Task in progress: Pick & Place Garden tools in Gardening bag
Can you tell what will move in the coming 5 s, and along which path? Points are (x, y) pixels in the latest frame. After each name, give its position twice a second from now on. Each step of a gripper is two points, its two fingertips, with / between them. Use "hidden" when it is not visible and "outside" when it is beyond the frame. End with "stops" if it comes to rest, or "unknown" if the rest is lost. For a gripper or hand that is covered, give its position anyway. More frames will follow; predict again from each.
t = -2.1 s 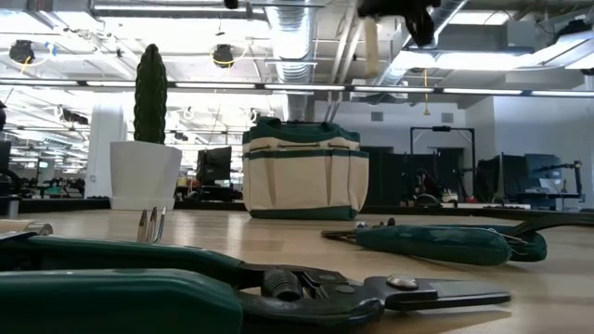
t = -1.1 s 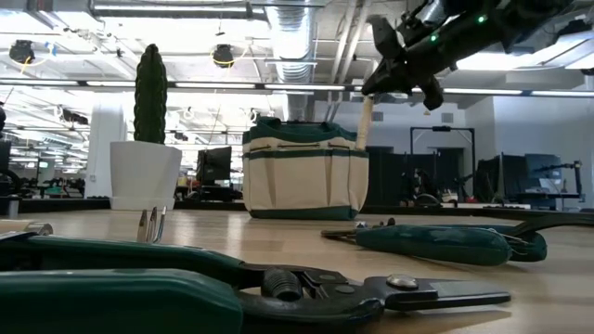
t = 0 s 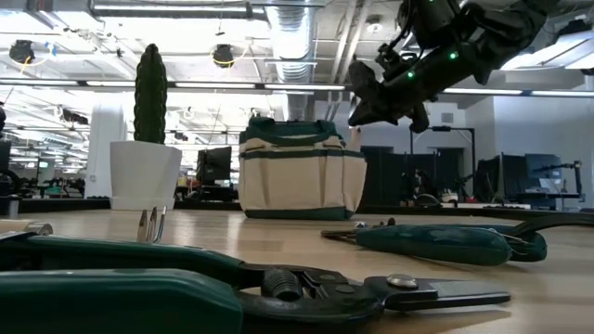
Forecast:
robot's right gripper: (349, 123)/(349, 123) (352, 133)/(352, 133) (343, 145)/(343, 145) (336, 124)/(343, 129) (346, 81)/(356, 93) (373, 116)/(373, 117) (362, 129)/(362, 129) (356, 123)/(356, 123) (363, 108)/(363, 108) (403, 54)/(403, 54) (413, 32)/(413, 32)

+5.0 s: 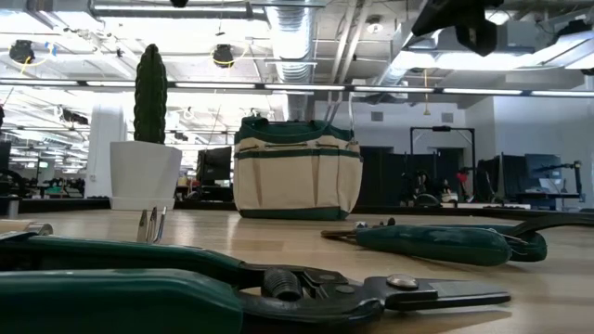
robot's left gripper: outside outside outside outside (130, 60)/(129, 60) (61, 122)/(42, 107) (44, 183)/(14, 165) (46, 137)/(28, 119) (59, 24)/(59, 24) (23, 94)/(19, 91) (10, 180)/outside
robot's right gripper: (413, 32)/(413, 32) (406, 21)/(406, 21) (400, 13)/(400, 13) outside outside outside outside (416, 6)/(416, 6) (419, 20)/(419, 20) stops

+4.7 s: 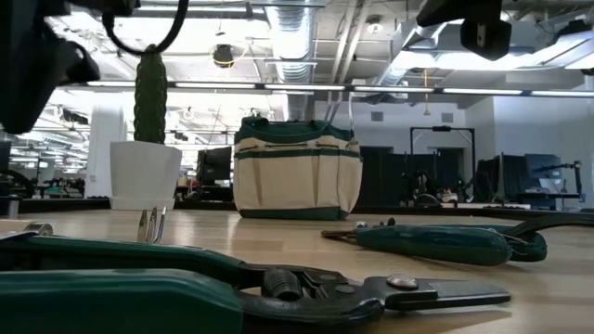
wooden-handled three-prong rake: (54, 228) (54, 228) (55, 228) (58, 228) (60, 227) (103, 172) (174, 91) (222, 45) (253, 18) (273, 1) (273, 1)
robot's left gripper: (20, 131)/outside (7, 202)/outside (6, 245)/outside (15, 246)/outside (10, 248)/outside (56, 217)/(45, 218) (178, 103)/(178, 100) (216, 18)/(220, 15) outside outside outside
robot's right gripper: (419, 22)/(419, 22) (419, 22)/(419, 22) (419, 22)/(419, 22) (419, 22)/(419, 22) (419, 22)/(419, 22) (419, 21)/(419, 21) (418, 18)/(418, 18) outside outside outside outside

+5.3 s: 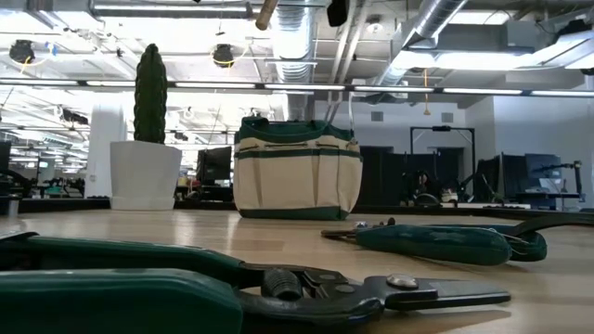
wooden-handled three-prong rake: (273, 1) (286, 1) (299, 1) (299, 19) (280, 64) (276, 89) (275, 109) (275, 130) (281, 141) (284, 146) (283, 151)
robot's right gripper: outside outside outside outside (261, 50)/(261, 50) (257, 76)/(257, 76) (253, 87)/(253, 87) (253, 121)/(253, 121) (262, 134)/(262, 134) (259, 132)/(261, 134) (278, 104)/(281, 109)

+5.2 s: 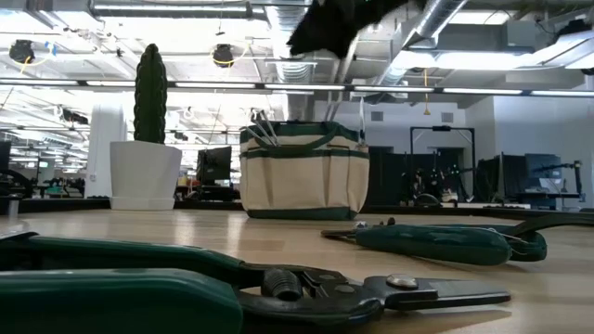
robot's left gripper: outside outside outside outside (240, 11)/(240, 11) (257, 88)/(257, 88) (275, 129)/(275, 129) (276, 138)/(276, 138) (274, 139)/(274, 139) stops
robot's right gripper: (286, 45)/(289, 54) outside outside outside (323, 47)/(323, 47) (310, 73)/(310, 73) (304, 113)/(304, 113) (283, 159)/(283, 159) (299, 115)/(299, 115) (298, 49)/(298, 49) (285, 152)/(285, 152)

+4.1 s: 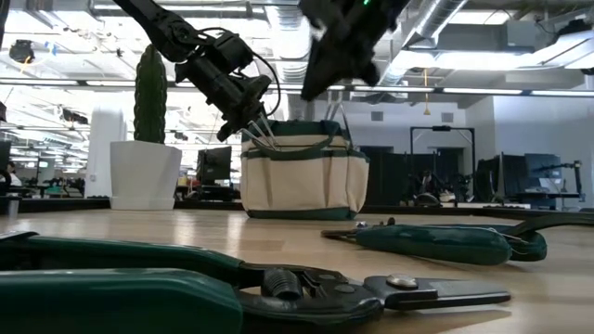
wooden-handled trowel: (351, 148) (352, 148) (353, 148) (351, 148) (338, 148) (325, 147) (315, 147) hidden hidden hidden hidden
wooden-handled three-prong rake: (282, 154) (282, 153) (282, 153) (283, 152) (290, 152) (296, 152) (302, 152) (305, 151) (307, 151) (328, 154) (352, 156)
beige and green gardening bag: (304, 171) (304, 171) (304, 171) (302, 171) (292, 170) (281, 169) (273, 169) (274, 169) (276, 169) (293, 169) (312, 169)
robot's left gripper: (274, 140)/(274, 140) (273, 140)/(273, 140) (273, 150)/(273, 150) (279, 171)/(280, 171) (263, 177)/(263, 177) (255, 149)/(255, 149) (217, 161)/(217, 161) (213, 165)/(213, 165) (228, 184)/(229, 184) (267, 174)/(267, 174) (293, 178)/(293, 178)
robot's right gripper: (303, 98)/(303, 98) (296, 61)/(296, 61) (284, 163)/(284, 163) (312, 180)/(312, 180) (319, 184)/(319, 184) (313, 183)/(313, 183) (322, 140)/(322, 140) (343, 43)/(343, 43) (361, 2)/(361, 2) (362, 2)/(362, 2) outside

